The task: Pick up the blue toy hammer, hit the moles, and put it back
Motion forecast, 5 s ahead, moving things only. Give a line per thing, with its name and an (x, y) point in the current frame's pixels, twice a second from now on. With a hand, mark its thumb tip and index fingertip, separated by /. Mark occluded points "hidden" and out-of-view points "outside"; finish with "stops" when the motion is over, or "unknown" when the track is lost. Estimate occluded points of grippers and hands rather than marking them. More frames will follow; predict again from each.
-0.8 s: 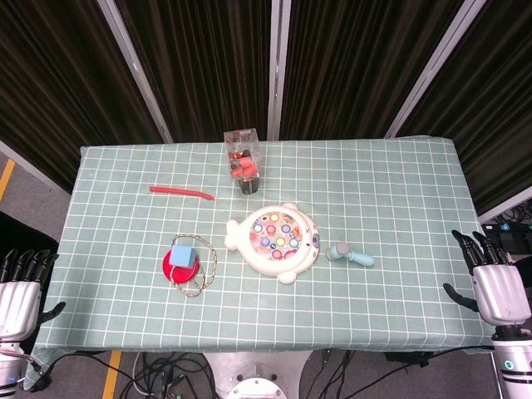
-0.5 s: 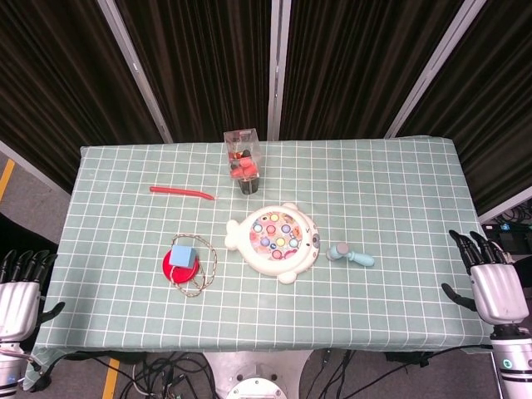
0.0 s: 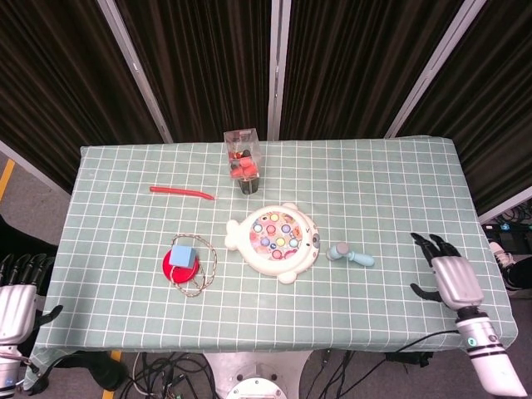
blue toy hammer: (349, 255) (349, 255) (349, 255) (349, 255) (349, 255) (349, 253) (350, 245) (321, 232) (301, 232) (291, 231) (280, 231)
left robot hand: (62, 306)/(54, 258) (62, 307)/(54, 259) (61, 308)/(53, 261) (60, 309)/(53, 262) (60, 309)/(52, 263) (60, 309)/(52, 262) (60, 308)/(52, 262) (59, 309)/(51, 262) (56, 311)/(49, 264) (55, 311)/(47, 264) (53, 312)/(45, 265)
right robot hand: (411, 284)/(411, 233) (374, 272)/(371, 236) (349, 264)/(345, 239) (344, 261)/(343, 242) (343, 259)/(343, 242) (344, 257)/(343, 241) (346, 249)/(345, 234) (319, 236)/(314, 221) (299, 236)/(293, 221) (290, 234)/(283, 220) (280, 235)/(272, 220)

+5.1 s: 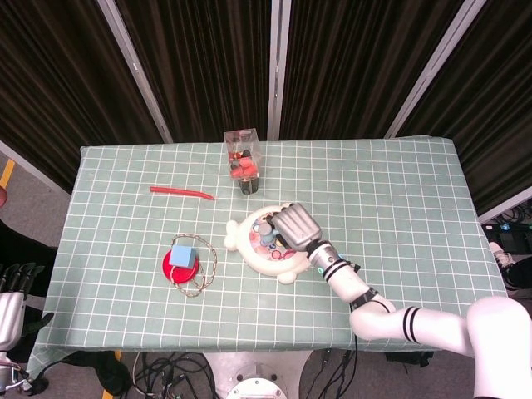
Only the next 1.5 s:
blue toy hammer: (277, 231) (310, 218) (348, 217) (357, 224)
right robot hand: (278, 236)/(269, 221) (310, 222)/(302, 206) (344, 221)/(342, 205) (358, 231)/(349, 199)

